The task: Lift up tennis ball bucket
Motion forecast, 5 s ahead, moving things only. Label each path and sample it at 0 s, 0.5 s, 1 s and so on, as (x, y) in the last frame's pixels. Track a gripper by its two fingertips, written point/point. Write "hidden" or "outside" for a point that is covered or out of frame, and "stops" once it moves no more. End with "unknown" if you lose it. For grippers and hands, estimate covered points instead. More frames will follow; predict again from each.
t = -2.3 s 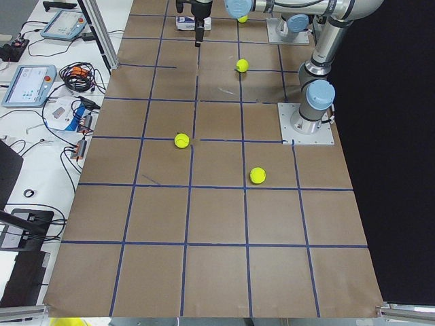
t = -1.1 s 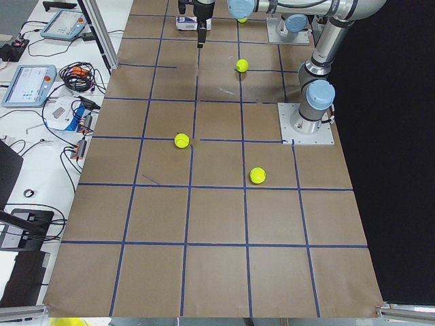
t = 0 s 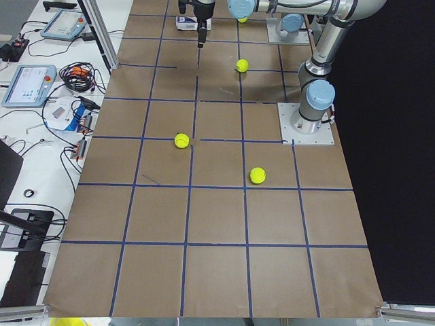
white and blue tennis ball can: (194, 24) (194, 24) (193, 23) (193, 22) (188, 26) (182, 34) (175, 41) (172, 48) (172, 53) (173, 59) (171, 60)
left gripper: outside outside (192, 26)/(192, 19) (191, 25)/(191, 18) (186, 28)/(189, 23) (178, 33)/(186, 31) (170, 38)/(183, 39) (166, 44)/(182, 45) (165, 49)/(182, 51) (165, 55)/(182, 56) (167, 45)/(181, 45)
right gripper: (200, 48)/(201, 44) (200, 48)/(201, 44) (200, 48)/(201, 44) (199, 48)/(200, 44) (199, 48)/(200, 44) (199, 48)/(200, 44) (199, 48)/(200, 44) (199, 49)/(200, 45) (199, 52)/(199, 48) (199, 54)/(199, 50) (189, 57)/(191, 54)

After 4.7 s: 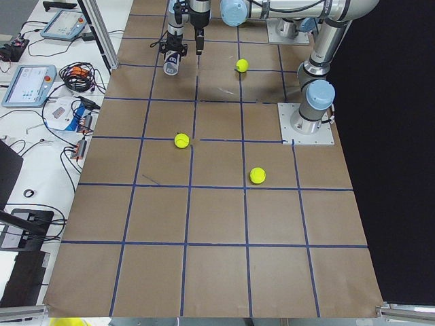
white and blue tennis ball can: (173, 60) (170, 59) (168, 59) (167, 58) (167, 58) (167, 52) (168, 44) (168, 43) (167, 50) (168, 57) (170, 63)
left gripper: (164, 56)/(181, 58) (168, 40)/(181, 39) (172, 24)/(180, 20) (175, 10)/(179, 5) outside outside outside outside outside outside outside
right gripper: (198, 55)/(199, 51) (185, 59)/(186, 56) (171, 62)/(174, 61) (159, 65)/(163, 65) (161, 64)/(164, 64) (162, 55)/(165, 55) (164, 44)/(167, 44) (165, 39)/(168, 38) (165, 39)/(167, 37) (165, 43)/(167, 40) (166, 48)/(168, 45)

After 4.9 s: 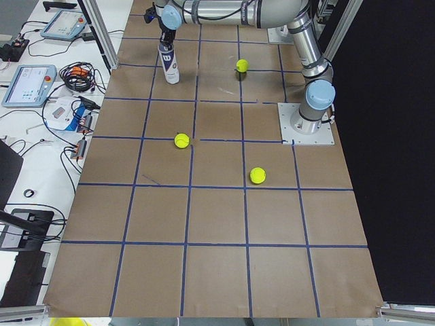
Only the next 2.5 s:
right gripper: (165, 49)/(167, 46) (176, 42)/(182, 33) (190, 44)/(195, 34) (206, 51)/(207, 46) stops

